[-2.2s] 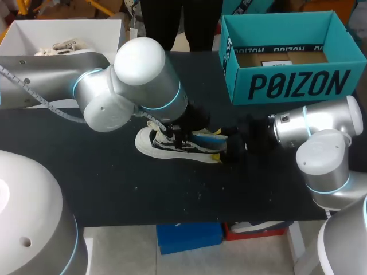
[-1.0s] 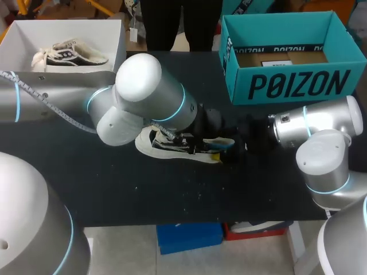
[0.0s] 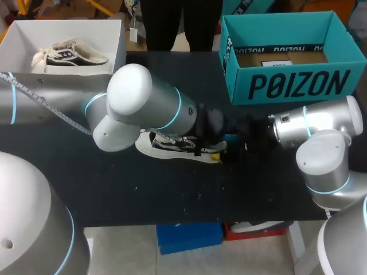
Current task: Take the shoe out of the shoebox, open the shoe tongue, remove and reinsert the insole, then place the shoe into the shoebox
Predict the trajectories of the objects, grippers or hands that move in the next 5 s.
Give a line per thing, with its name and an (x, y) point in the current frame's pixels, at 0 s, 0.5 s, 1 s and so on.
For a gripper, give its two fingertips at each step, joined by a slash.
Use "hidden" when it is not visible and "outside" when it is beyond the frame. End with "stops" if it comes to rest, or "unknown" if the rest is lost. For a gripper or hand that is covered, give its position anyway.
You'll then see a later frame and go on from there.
blue and white insole: (208, 140) (216, 121) (224, 101) (222, 92) (221, 82) (220, 74) (221, 68) stops
robot's left gripper: (219, 137)/(219, 140) (235, 109)/(235, 111) (241, 82)/(241, 84) (225, 82)/(225, 84) (218, 58)/(218, 59) (219, 34)/(219, 35) (218, 26)/(218, 27) stops
robot's right gripper: (210, 157)/(211, 140) (210, 157)/(211, 140) (210, 157)/(211, 140) (210, 157)/(211, 140) (210, 157)/(211, 140) (210, 157)/(211, 140) (211, 160)/(213, 138) (218, 153)/(218, 130) (219, 153)/(218, 129) (216, 153)/(215, 130) (214, 153)/(212, 131)

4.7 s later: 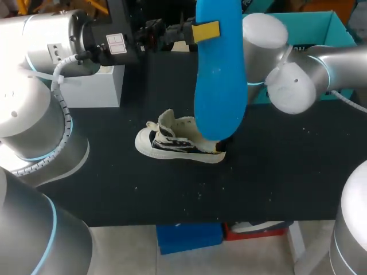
robot's right gripper: (216, 152)/(214, 129) (214, 154)/(212, 131) (211, 152)/(211, 130) (212, 150)/(212, 128) (211, 152)/(213, 129) (212, 154)/(215, 131) (213, 154)/(216, 132) (216, 156)/(219, 133) (213, 148)/(214, 125) (201, 142)/(200, 119) (193, 138)/(192, 116)

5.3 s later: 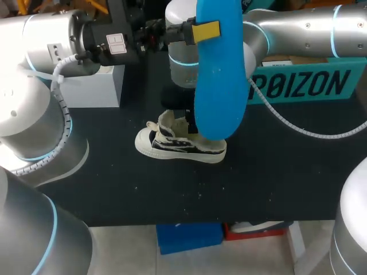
black and white canvas sneaker: (181, 142) (181, 140) (186, 133) (196, 118) (194, 116) (194, 120) (196, 125) stops
robot's right gripper: (192, 136)/(192, 122) (191, 130)/(191, 130) (194, 125)/(194, 125) (207, 109)/(207, 108) (204, 108)/(205, 108) (202, 119)/(202, 119) (205, 125)/(206, 125) (195, 117)/(212, 117) (196, 101)/(222, 107) (199, 97)/(223, 107) (202, 86)/(219, 103)

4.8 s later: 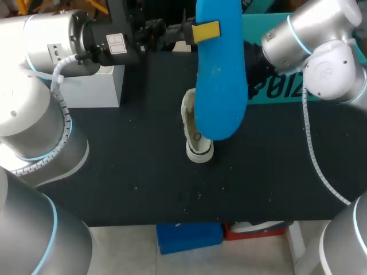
blue and white insole: (221, 65) (221, 65) (221, 65) (221, 67) (228, 89) (231, 98) (233, 120) (213, 138) (210, 137) (205, 139) (197, 131)
robot's left gripper: (218, 26)/(218, 27) (218, 26)/(218, 27) (218, 26)/(218, 27) (218, 26)/(218, 27) (233, 73)/(232, 75) (235, 91)/(235, 94) (235, 116)/(234, 119) (217, 145)/(216, 147) (213, 149)/(212, 151) (207, 162)/(207, 163) (198, 150)/(198, 151)
robot's right gripper: (200, 89)/(221, 103) (206, 84)/(218, 103) (212, 83)/(216, 104) stops

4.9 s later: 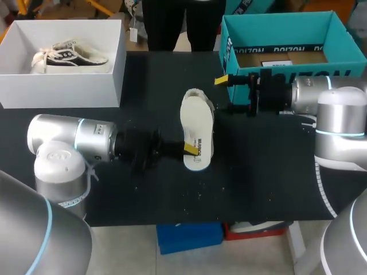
blue and white insole: (197, 133) (198, 123) (199, 120) stops
robot's left gripper: (198, 154)/(197, 155) (199, 141)/(199, 143) (197, 141)/(197, 142) (197, 141)/(197, 142) (197, 141)/(197, 142) (197, 141)/(197, 142) (187, 133)/(181, 141) (193, 119)/(173, 129) (201, 120)/(172, 123) (205, 121)/(172, 128) (207, 126)/(172, 129)
robot's right gripper: (214, 84)/(215, 105) (214, 84)/(215, 105) (212, 84)/(213, 106) (202, 95)/(203, 108) (196, 103)/(196, 112) (195, 109)/(195, 110) stops

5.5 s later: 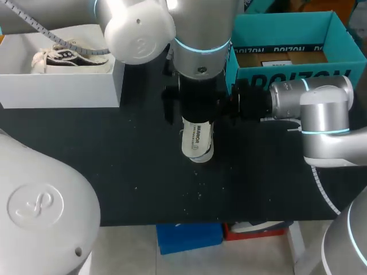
robot's left gripper: (209, 123)/(175, 124) (213, 106)/(180, 108) (209, 91)/(178, 94) (210, 84)/(179, 87) (210, 99)/(177, 101) (204, 122)/(169, 123) (197, 120)/(164, 127) (189, 119)/(159, 130) (189, 121)/(162, 134) (180, 126)/(161, 140) (177, 124)/(162, 139)

